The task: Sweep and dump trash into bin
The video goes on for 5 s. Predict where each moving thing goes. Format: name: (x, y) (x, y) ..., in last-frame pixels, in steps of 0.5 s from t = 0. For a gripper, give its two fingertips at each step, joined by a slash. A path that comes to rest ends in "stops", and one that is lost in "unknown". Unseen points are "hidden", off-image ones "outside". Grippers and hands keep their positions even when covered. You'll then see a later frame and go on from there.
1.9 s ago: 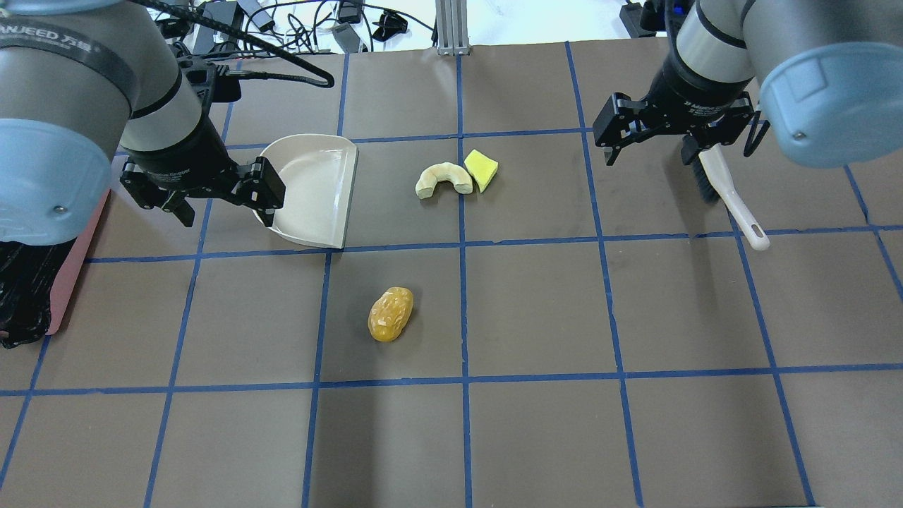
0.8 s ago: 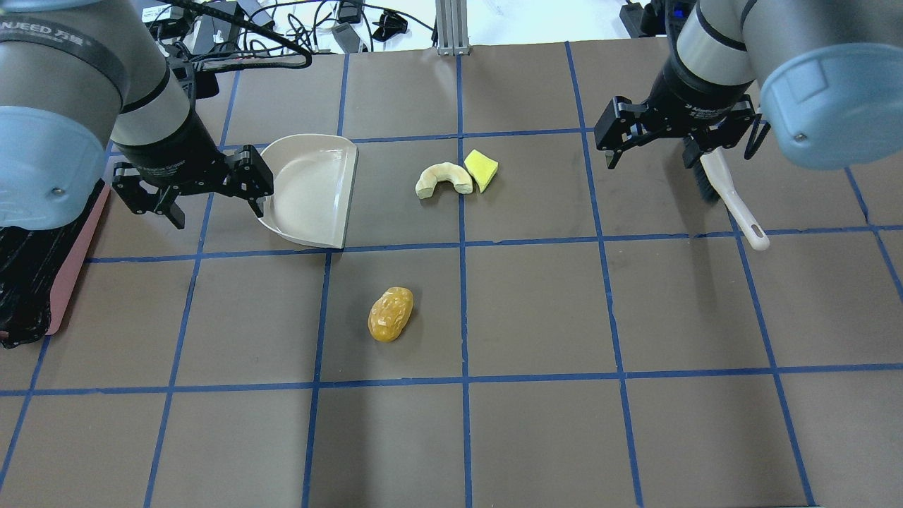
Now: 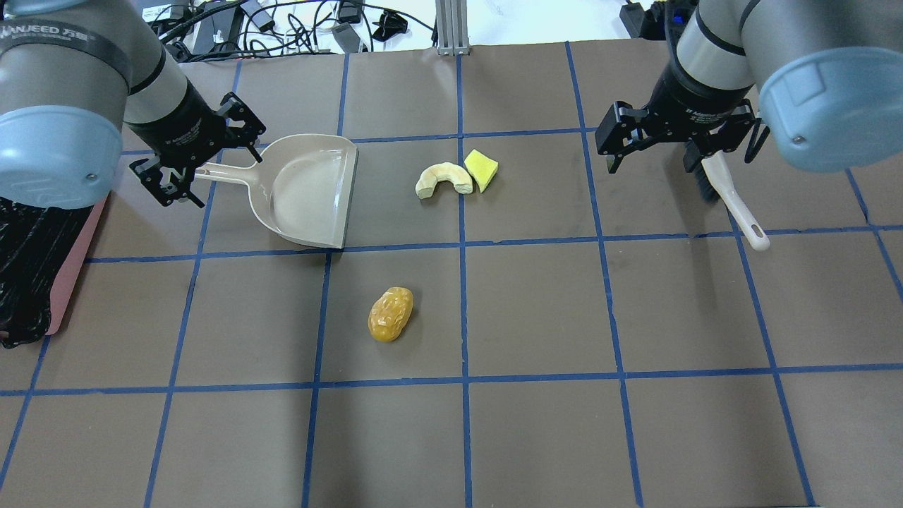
beige dustpan: (293, 188) (293, 188) (293, 188) (293, 188) (293, 188) (293, 188) (295, 187) (295, 181) (294, 168) (307, 158) (338, 170)
robot's left gripper: (204, 203)/(256, 163) (203, 202)/(243, 155) (195, 216)/(229, 173) (178, 192)/(206, 151) (186, 174)/(204, 134) (196, 186)/(210, 148) (196, 195)/(209, 160) (210, 182)/(214, 168) (199, 174)/(201, 160) (213, 159)/(215, 144) (251, 162)/(253, 147)
robot's right gripper: (612, 168)/(682, 168) (621, 164)/(691, 164) (713, 166)/(781, 162) (767, 189)/(835, 182) (756, 205)/(815, 193) (748, 219)/(802, 206) (730, 233)/(781, 224) (725, 236)/(773, 229) (728, 230)/(772, 225) (729, 230)/(766, 226) (727, 228)/(748, 226)

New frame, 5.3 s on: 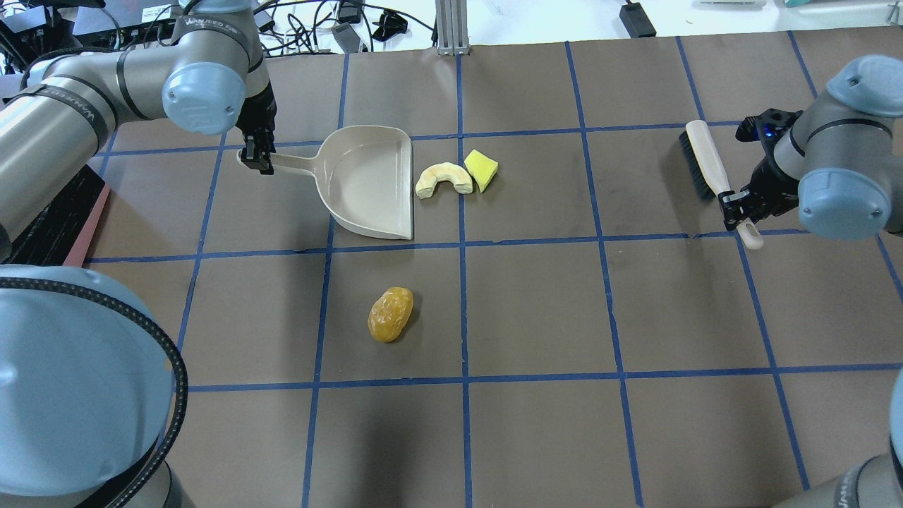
beige dustpan: (357, 179) (360, 183) (362, 184) (363, 185) (364, 185) (366, 184) (379, 184) (395, 185) (409, 184) (414, 178) (407, 168)
white brush with black bristles: (715, 178) (714, 160) (678, 145) (621, 143) (567, 149) (515, 171) (472, 184) (432, 193) (434, 185) (480, 154) (507, 135)
pale curved bread piece: (443, 178) (443, 178) (443, 178) (443, 178) (443, 178) (444, 177) (428, 174) (406, 170) (404, 165) (413, 160) (407, 152)
yellow sponge piece: (481, 169) (481, 169) (481, 169) (481, 169) (481, 169) (479, 168) hidden hidden hidden (454, 158) (446, 151)
robot's left gripper: (267, 174)/(269, 159) (271, 179)/(274, 165) (275, 180)/(277, 166) (276, 180)/(278, 166) (277, 181)/(279, 167) (279, 181)/(281, 167) (285, 179)/(286, 165) (302, 182)/(304, 167) (323, 182)/(326, 168) (331, 174)/(335, 160) (323, 173)/(326, 159)
robot's right gripper: (728, 226)/(743, 225) (731, 210)/(746, 208) (694, 194)/(709, 192) (625, 192)/(640, 191) (563, 196)/(578, 196) (510, 216)/(525, 217) (460, 235)/(474, 235) (418, 243)/(433, 244) (422, 232)/(438, 233) (472, 197)/(487, 198) (498, 181)/(514, 183)

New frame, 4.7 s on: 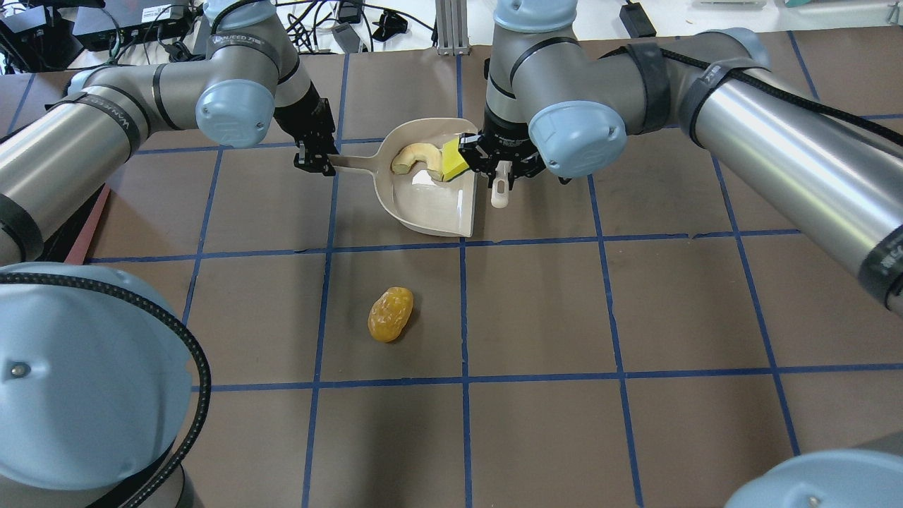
beige dustpan: (416, 175) (393, 163) (337, 164) (294, 199) (291, 243) (287, 287) (327, 303) (343, 299) (356, 276) (369, 247) (373, 236)
white brush with black bristles: (501, 140) (509, 134) (493, 165) (463, 234) (452, 269) (441, 304) (415, 316) (378, 316) (384, 305) (403, 292) (417, 283)
pale curved bread piece: (416, 158) (393, 147) (339, 149) (297, 183) (291, 225) (286, 266) (322, 280) hidden hidden hidden hidden
yellow sponge piece: (454, 158) (433, 145) (381, 146) (340, 179) (335, 220) (330, 262) hidden hidden hidden hidden hidden
robot's left gripper: (331, 175)/(334, 161) (308, 168)/(311, 154) (241, 168)/(245, 153) (189, 211)/(194, 195) (184, 262)/(188, 245) (176, 305)/(179, 287) (226, 314)/(229, 295) (243, 311)/(245, 292) (268, 278)/(271, 261) (277, 249)/(279, 232) (287, 246)/(289, 228)
robot's right gripper: (490, 186)/(506, 187) (499, 183)/(515, 185) (490, 208)/(507, 211) (450, 291)/(467, 293) (436, 350)/(453, 351) (424, 362)/(441, 364) (396, 365)/(413, 369) (352, 369)/(369, 372) (358, 355)/(375, 359) (389, 347)/(407, 349) (415, 345)/(434, 345)

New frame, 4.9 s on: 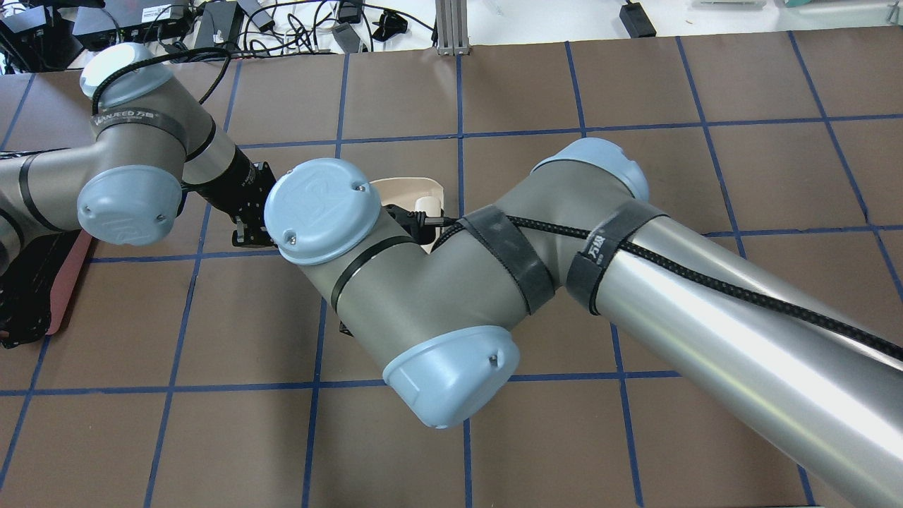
beige dustpan: (374, 241) (370, 221) (323, 194) (250, 180) (172, 172) (91, 183) (24, 190) (7, 196) hidden hidden hidden
white brush with black bristles: (413, 285) (426, 279) (472, 226) (581, 176) (669, 137) (727, 132) (746, 141) (740, 156) (730, 166) (724, 171) (724, 173)
pale curved bread piece: hidden (370, 202) (319, 185) (248, 171) (170, 164) (90, 174) (18, 180) hidden hidden hidden hidden
yellow sponge piece: hidden (413, 206) (361, 193) (289, 179) (212, 171) (133, 182) (57, 189) (12, 194) hidden hidden hidden
golden potato-shaped lump: hidden hidden (310, 220) (234, 208) (154, 204) (72, 215) (8, 227) hidden hidden hidden hidden
robot's left gripper: (285, 246)/(288, 229) (281, 235)/(283, 218) (223, 212)/(225, 195) (150, 197)/(154, 179) (62, 188)/(66, 170) outside outside outside outside outside outside
robot's right gripper: (407, 346)/(426, 346) (432, 339)/(451, 338) (476, 292)/(495, 290) (569, 226)/(588, 226) (675, 188)/(694, 187) (742, 182)/(761, 180) (767, 189)/(785, 186) (747, 204)/(764, 203) (739, 214)/(755, 212) (734, 217)/(750, 215) (733, 218)/(749, 216)

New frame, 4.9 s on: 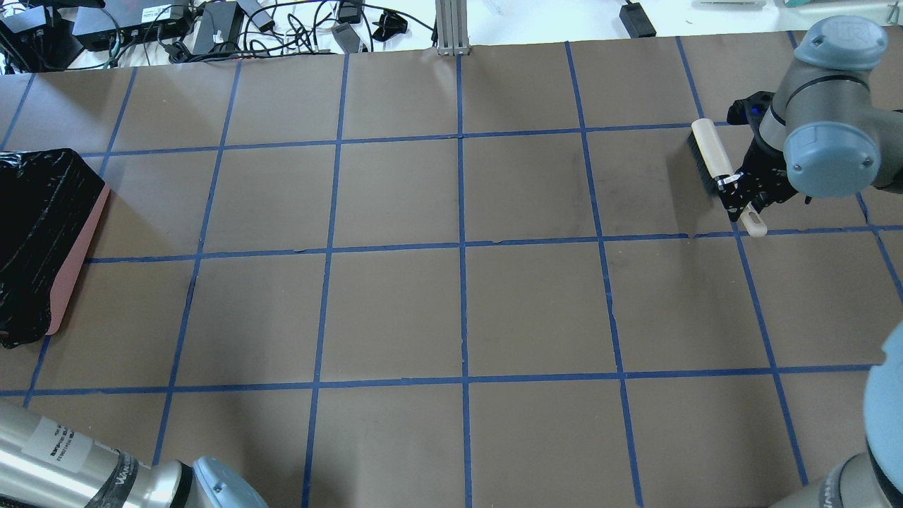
beige dustpan: hidden hidden hidden hidden (6, 133) (48, 130) (143, 126) (214, 134) (267, 147) (281, 171) (289, 186)
white brush with black bristles: (724, 172) (723, 173) (723, 175) (718, 179) (714, 186) stops
robot's left gripper: outside outside outside outside outside outside (31, 114)/(37, 97) (128, 125)/(130, 111) (177, 145)/(180, 132) (189, 160)/(195, 147) (202, 178)/(206, 165)
robot's right gripper: (733, 218)/(749, 216) (732, 219)/(748, 218) (731, 221)/(747, 220) (727, 221)/(750, 219) (721, 220)/(757, 217) (724, 204)/(767, 201) (723, 177)/(775, 174) (733, 166)/(798, 164) (702, 164)/(771, 163) (682, 173)/(755, 178) (662, 177)/(733, 183)

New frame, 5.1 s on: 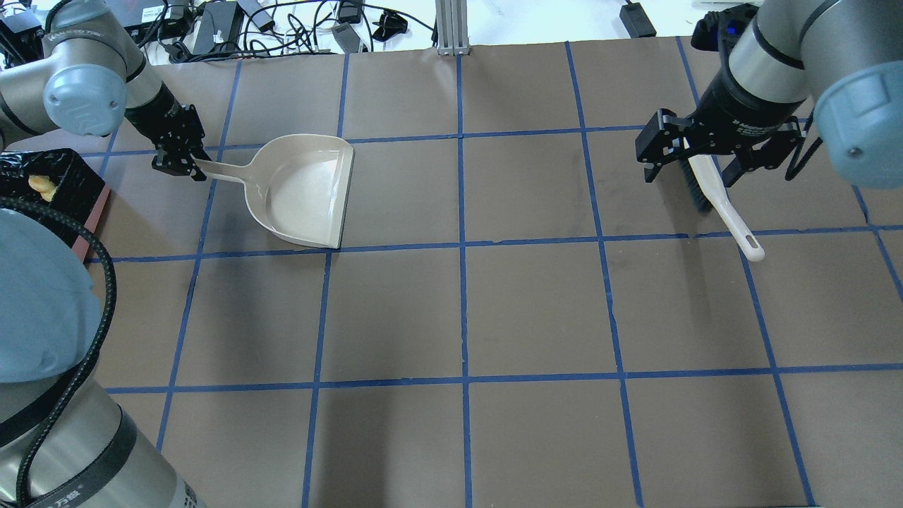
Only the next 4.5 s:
robot's left gripper: (202, 180)/(207, 167) (201, 182)/(206, 168) (198, 180)/(204, 164) (191, 174)/(198, 152) (157, 147)/(169, 112) (149, 128)/(179, 85) (161, 116)/(210, 79) (188, 103)/(248, 77) (233, 129)/(297, 115) (244, 159)/(311, 148)
robot's right gripper: (649, 177)/(720, 182) (626, 168)/(697, 167) (607, 165)/(678, 160) (608, 162)/(679, 158) (622, 157)/(693, 155) stops

